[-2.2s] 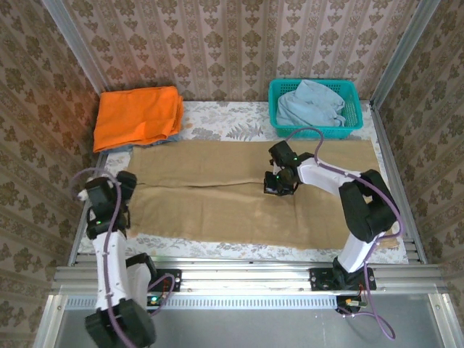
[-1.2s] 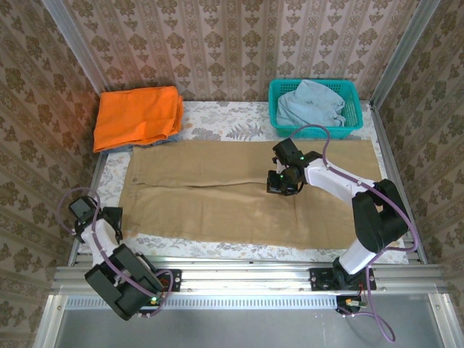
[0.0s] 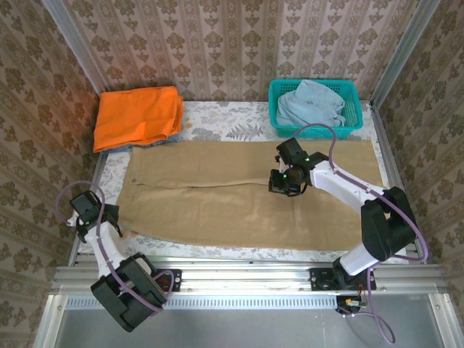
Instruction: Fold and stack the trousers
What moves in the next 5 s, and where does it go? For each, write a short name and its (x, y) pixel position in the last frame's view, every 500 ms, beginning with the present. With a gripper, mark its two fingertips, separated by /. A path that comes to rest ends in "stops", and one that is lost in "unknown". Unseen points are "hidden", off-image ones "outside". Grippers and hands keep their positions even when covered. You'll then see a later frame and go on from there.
khaki trousers: (255, 193) (248, 198) (244, 199) (237, 193) (232, 189) (232, 189) (232, 189) (232, 189) (232, 190) (233, 191) (232, 187)
robot's left gripper: (110, 217)/(110, 217) (87, 199)/(87, 199) (92, 196)/(92, 196) (91, 197)/(91, 197) (89, 197)/(89, 196) (89, 195)/(89, 195) (90, 195)/(90, 195) (91, 195)/(91, 194) (92, 194)/(92, 194) (75, 192)/(75, 192) (83, 196)/(83, 196)
robot's right gripper: (271, 189)/(273, 190) (304, 193)/(312, 198) (310, 214)/(311, 214) (291, 189)/(291, 189) (294, 182)/(298, 183) (322, 222)/(331, 229) (323, 232)/(333, 241) (315, 231)/(324, 239) (321, 228)/(321, 228) (354, 199)/(355, 199) (358, 190)/(358, 190)

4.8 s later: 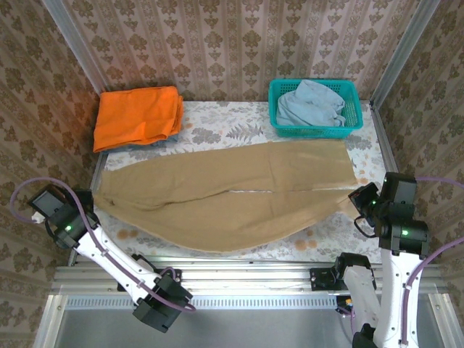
khaki trousers: (233, 192) (230, 179) (225, 171) stops
robot's left gripper: (84, 197)/(84, 196) (71, 180)/(71, 180) (79, 157)/(79, 157) (90, 146)/(91, 143) (94, 151)/(102, 134) (129, 190)/(140, 175) (137, 212)/(144, 201) (141, 209)/(148, 198) (142, 204)/(147, 194) (142, 204)/(148, 191) (142, 204)/(148, 189)
robot's right gripper: (357, 193)/(358, 193) (360, 169)/(361, 169) (350, 140)/(351, 141) (344, 131)/(349, 140) (335, 139)/(341, 147) (335, 166)/(341, 176) (327, 177)/(333, 187) (323, 176)/(329, 186) stops

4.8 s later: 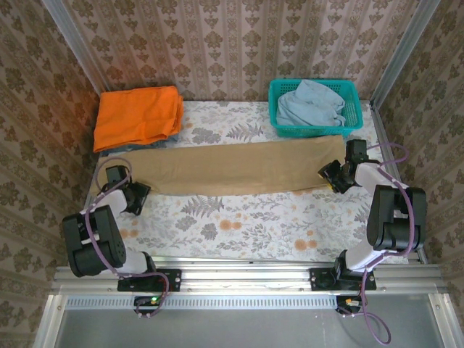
khaki trousers: (226, 169) (226, 169) (226, 169) (227, 168) (225, 167) (229, 169) (231, 170) (231, 170) (231, 170) (234, 166) (246, 175)
robot's left gripper: (142, 204)/(147, 192) (141, 204)/(149, 189) (141, 203)/(147, 193) (134, 177)/(134, 177) (133, 161)/(133, 161) (135, 183)/(135, 183) (134, 180)/(134, 179) (136, 176)/(136, 175) (136, 173)/(136, 173) (139, 173)/(139, 173) (153, 191)/(153, 191)
robot's right gripper: (321, 175)/(328, 184) (321, 174)/(328, 183) (320, 175)/(327, 184) (319, 173)/(326, 181) (319, 173)/(326, 181) (320, 172)/(327, 180) (333, 178)/(340, 188) (335, 189)/(343, 198) (338, 192)/(338, 193) (359, 171)/(360, 172) (372, 174)/(372, 175)

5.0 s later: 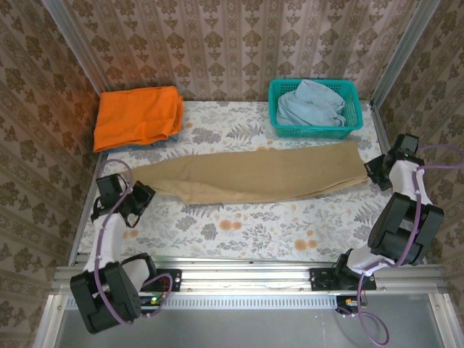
khaki trousers: (246, 175) (249, 181) (246, 181) (243, 183) (244, 182) (245, 180) (246, 178) (244, 181) (243, 184) (241, 187) (237, 187)
robot's left gripper: (153, 192)/(153, 191) (146, 203)/(157, 185) (134, 215)/(144, 191) (132, 227)/(137, 202) (133, 221)/(140, 197) (128, 164)/(150, 149) (143, 167)/(161, 154) (144, 172)/(159, 157) (134, 190)/(146, 171) (155, 152)/(174, 138) (206, 185)/(227, 178)
robot's right gripper: (372, 174)/(372, 175) (370, 173)/(373, 179) (296, 163)/(304, 169) (294, 176)/(302, 182) (304, 180)/(312, 187) (284, 163)/(293, 168) (279, 172)/(288, 175) (289, 173)/(297, 177) (302, 181)/(310, 186) (306, 168)/(314, 173) (309, 167)/(317, 173)

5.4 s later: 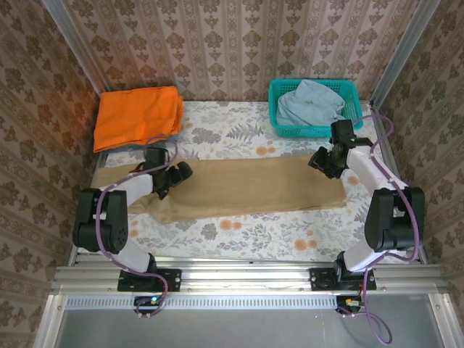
khaki trousers: (220, 187) (209, 186) (209, 186) (209, 186) (209, 187) (210, 187) (234, 186) (230, 185) (219, 186) (213, 186) (211, 186)
robot's left gripper: (170, 185)/(189, 173) (158, 180)/(178, 169) (166, 171)/(186, 161) (163, 169)/(183, 158) (166, 174)/(185, 163) (168, 176)/(187, 166) (169, 175)/(188, 165) (173, 176)/(193, 167) (169, 179)/(188, 169) (168, 181)/(187, 171) (166, 183)/(186, 172)
robot's right gripper: (313, 166)/(321, 171) (319, 160)/(334, 165) (320, 178)/(335, 181) (321, 183)/(333, 186) (322, 179)/(339, 181) (322, 181)/(324, 181) (355, 170)/(355, 170) (324, 160)/(325, 161) (261, 173)/(261, 173) (242, 170)/(242, 170) (220, 180)/(229, 180)

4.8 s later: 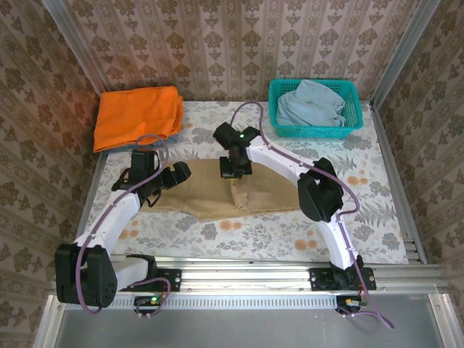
khaki trousers: (212, 186) (211, 186) (211, 186) (211, 186) (210, 187) (209, 187) (216, 187) (232, 186) (241, 186) (244, 187) (237, 192)
robot's left gripper: (167, 182)/(187, 171) (167, 184)/(188, 174) (193, 184)/(215, 180) (201, 179)/(223, 186) (192, 183)/(213, 189) (191, 184)/(212, 189) (184, 180)/(207, 183) (123, 176)/(148, 165) (150, 194)/(172, 187) (178, 209)/(201, 207) (153, 201)/(176, 189)
robot's right gripper: (230, 177)/(231, 177) (214, 176)/(230, 177) (280, 173)/(294, 176) (293, 177)/(308, 182) (290, 180)/(303, 185) (279, 182)/(288, 186) (284, 184)/(284, 184) (312, 177)/(312, 177) (302, 166)/(302, 166) (305, 149)/(306, 150) (263, 160)/(264, 160)

